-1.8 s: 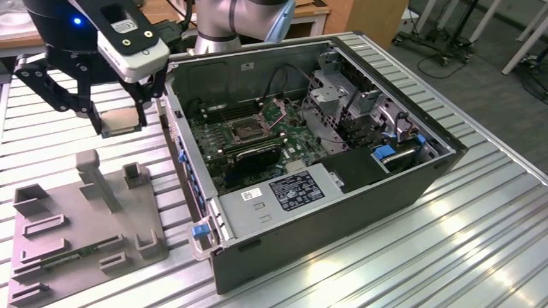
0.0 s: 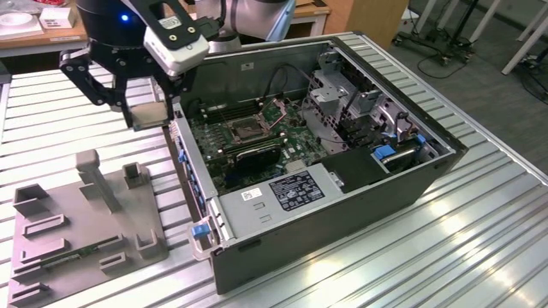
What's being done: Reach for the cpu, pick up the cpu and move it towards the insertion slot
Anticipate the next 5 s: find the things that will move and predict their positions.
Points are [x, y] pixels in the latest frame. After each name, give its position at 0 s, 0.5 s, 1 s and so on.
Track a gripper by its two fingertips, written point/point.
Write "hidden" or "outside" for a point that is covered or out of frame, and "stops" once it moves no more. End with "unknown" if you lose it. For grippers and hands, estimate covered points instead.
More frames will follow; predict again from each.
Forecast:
square silver CPU chip: [149, 115] [156, 113] [163, 111] [169, 109] [172, 108] [172, 107] [172, 106] [173, 106] [176, 106] [180, 104] [185, 102]
gripper: [250, 151]/[220, 155] [257, 150]/[228, 154] [264, 149]/[234, 153] [268, 149]/[240, 152] [268, 146]/[240, 149] [268, 145]/[239, 148] [268, 145]/[239, 148] [269, 145]/[240, 148] [270, 144]/[242, 147] [273, 142]/[245, 146] [281, 140]/[253, 143]

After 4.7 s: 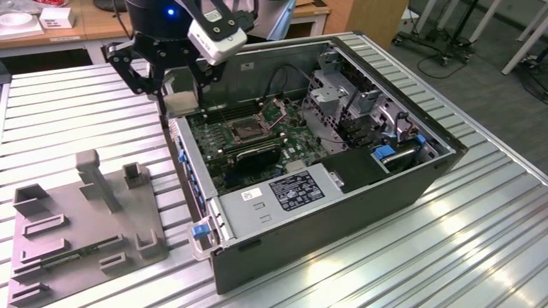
square silver CPU chip: [181, 104] [188, 102] [194, 100] [200, 98] [201, 98] [203, 98] [208, 97] [217, 95] [224, 93] [231, 90] [238, 87]
gripper: [276, 142]/[248, 145] [284, 139]/[256, 142] [289, 137]/[262, 140] [291, 137]/[264, 140] [290, 138]/[263, 141] [291, 138]/[265, 141] [297, 138]/[270, 140] [304, 136]/[279, 138] [312, 135]/[287, 137] [318, 133]/[294, 135] [322, 130]/[298, 132]

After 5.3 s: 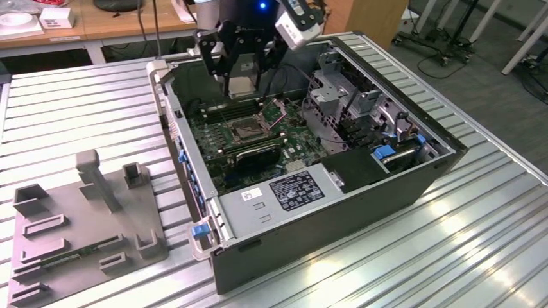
square silver CPU chip: [241, 86] [244, 83] [244, 80] [245, 79] [247, 78] [249, 78] [249, 78] [252, 78] [256, 78] [262, 77] [269, 77]
gripper: [325, 128]/[301, 130] [326, 125]/[303, 127] [327, 121]/[304, 123] [327, 120]/[303, 122] [329, 120]/[306, 122] [332, 119]/[309, 122] [332, 119]/[308, 122] [333, 120]/[310, 122] [339, 119]/[316, 122] [347, 119]/[325, 121] [352, 119]/[330, 121]

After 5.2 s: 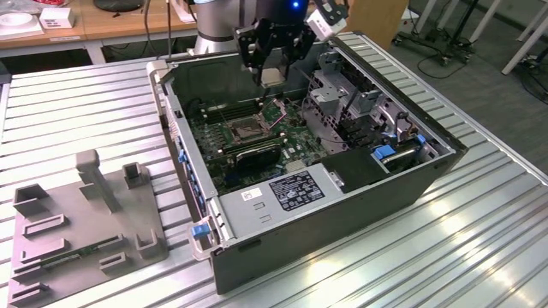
square silver CPU chip: [271, 77] [268, 76] [264, 74] [260, 73] [256, 71] [254, 70] stops
gripper: [351, 119]/[329, 121] [346, 117]/[325, 119] [342, 115]/[321, 117] [337, 112]/[317, 113] [333, 108]/[314, 110] [331, 107]/[312, 108] stops

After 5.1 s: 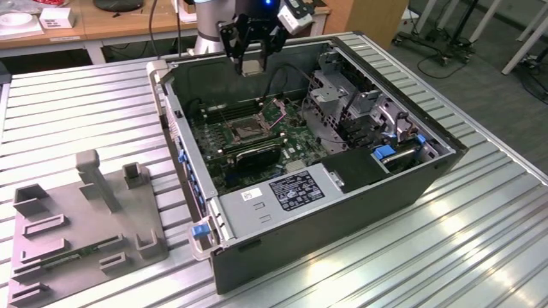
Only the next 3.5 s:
square silver CPU chip: [252, 67] [249, 65] [247, 64] [246, 61] [245, 59] stops
gripper: [329, 104]/[310, 105] [327, 102]/[307, 103] [326, 100]/[306, 101] [325, 98]/[305, 99] [325, 95]/[305, 97] stops

